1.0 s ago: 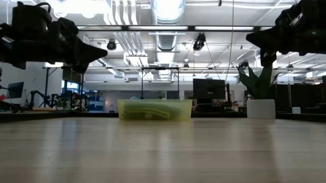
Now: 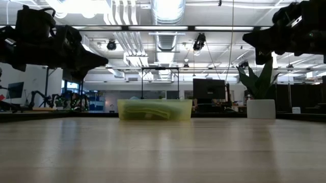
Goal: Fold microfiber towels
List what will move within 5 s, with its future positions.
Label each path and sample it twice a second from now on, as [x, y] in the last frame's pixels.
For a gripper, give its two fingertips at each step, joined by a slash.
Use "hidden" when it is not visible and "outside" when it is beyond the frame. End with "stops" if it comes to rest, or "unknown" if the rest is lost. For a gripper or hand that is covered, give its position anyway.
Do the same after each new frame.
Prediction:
robot's left gripper: [107, 63]/[107, 63] [108, 69]/[108, 69] [103, 78]/[103, 78] [88, 79]/[88, 79] [87, 57]/[87, 57] [83, 53]/[83, 53] [84, 56]/[84, 56] stops
robot's right gripper: [241, 38]/[241, 38] [241, 39]/[241, 39] [246, 28]/[246, 28] [252, 58]/[252, 58] [258, 44]/[258, 44] [261, 43]/[261, 43] stops

